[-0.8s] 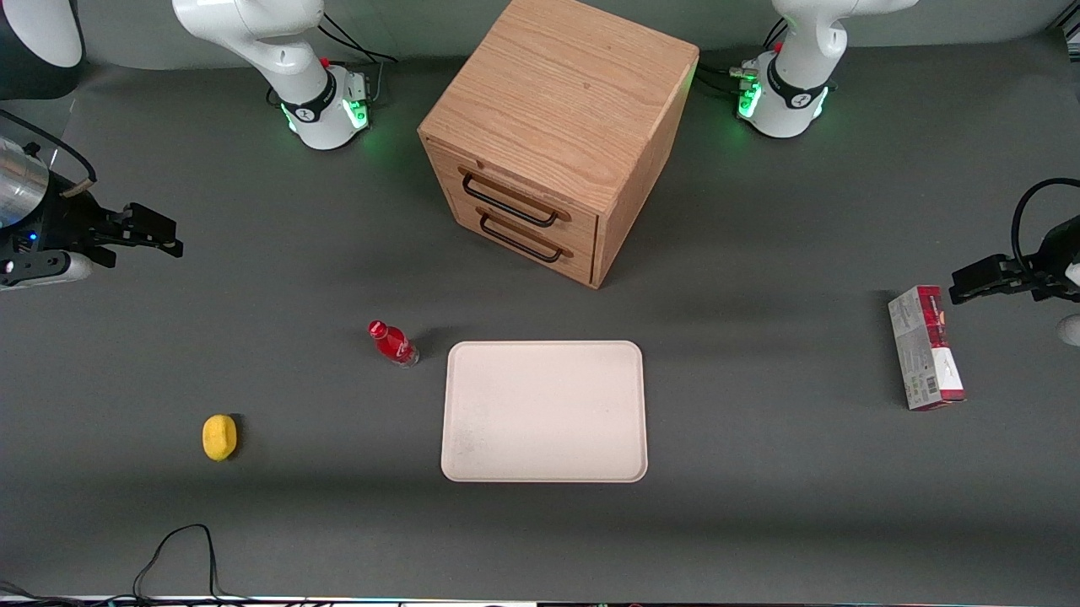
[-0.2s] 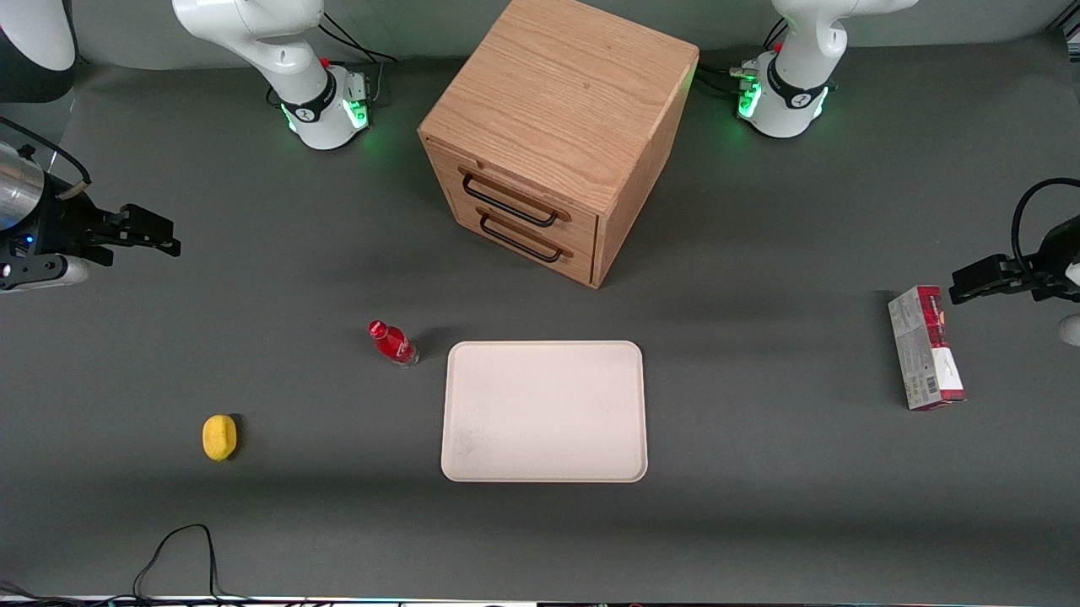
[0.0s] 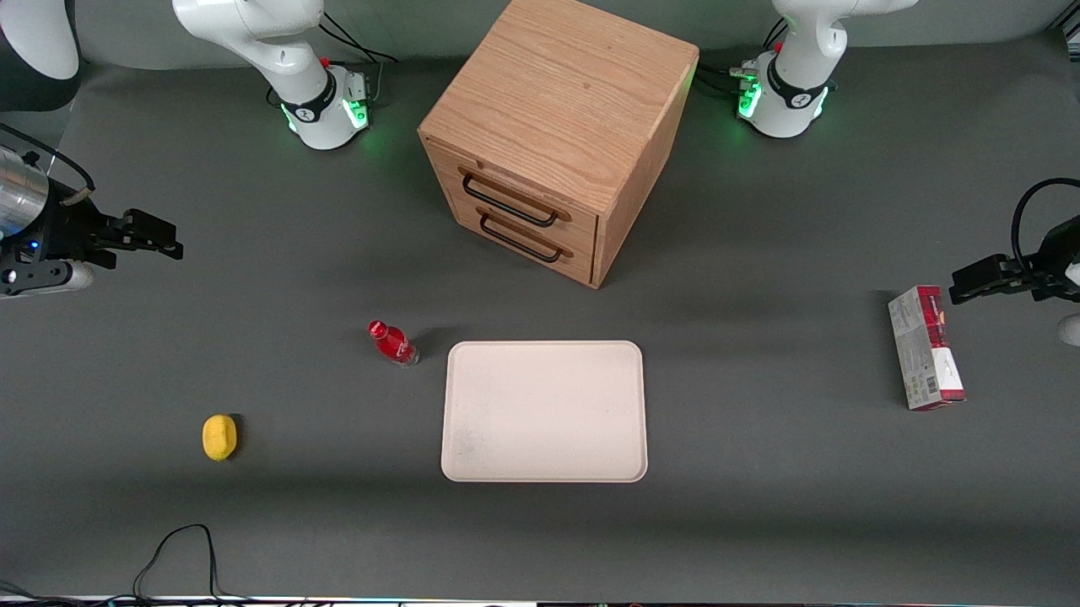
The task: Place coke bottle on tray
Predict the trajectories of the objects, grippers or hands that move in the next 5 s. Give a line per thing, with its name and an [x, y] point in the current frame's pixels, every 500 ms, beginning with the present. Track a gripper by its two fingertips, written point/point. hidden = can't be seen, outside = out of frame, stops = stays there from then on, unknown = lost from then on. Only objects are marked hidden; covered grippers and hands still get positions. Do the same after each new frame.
gripper: [118, 263]/[180, 254] [113, 261]/[174, 254] [169, 245]/[232, 242] [297, 237]/[360, 238] [318, 269]/[376, 272] [350, 300]/[399, 302] [348, 307]/[396, 308] [352, 323]/[400, 323] [364, 337]/[401, 337] [375, 338]/[391, 338] [344, 330]/[362, 331]

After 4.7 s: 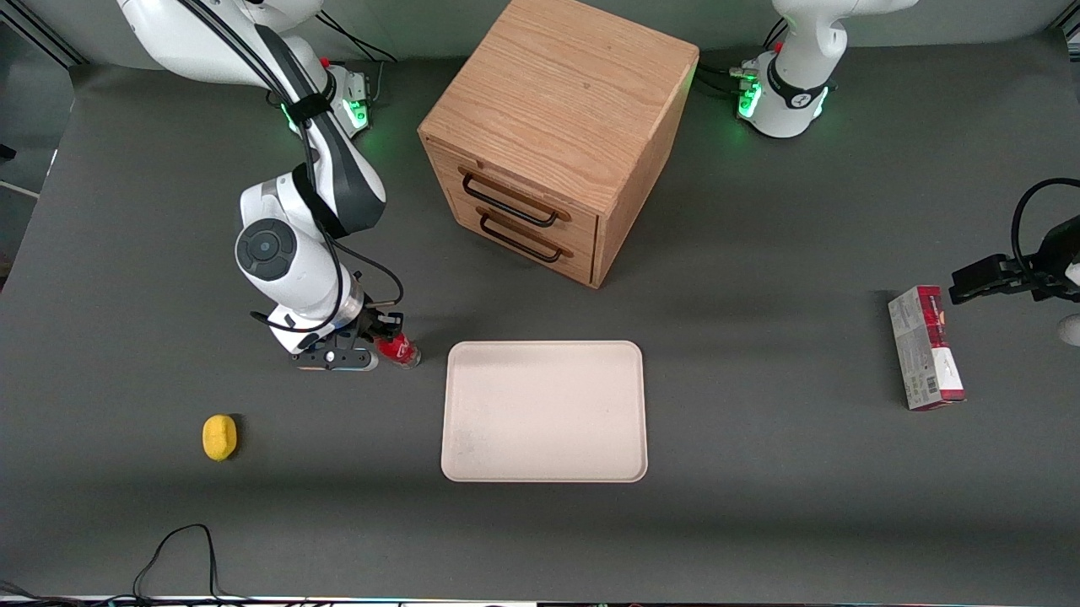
red coke bottle: [395, 346] [375, 345] [355, 344] [373, 366] [420, 404] [461, 438] stops
gripper: [374, 338]/[391, 339] [312, 317]/[331, 318] [270, 312]/[291, 314] [370, 376]/[388, 381] [436, 410]/[452, 416] [440, 426]/[456, 433] [437, 430]/[459, 438] [410, 411]/[460, 427] [304, 355]/[361, 361] [194, 251]/[249, 248] [164, 247]/[221, 245]

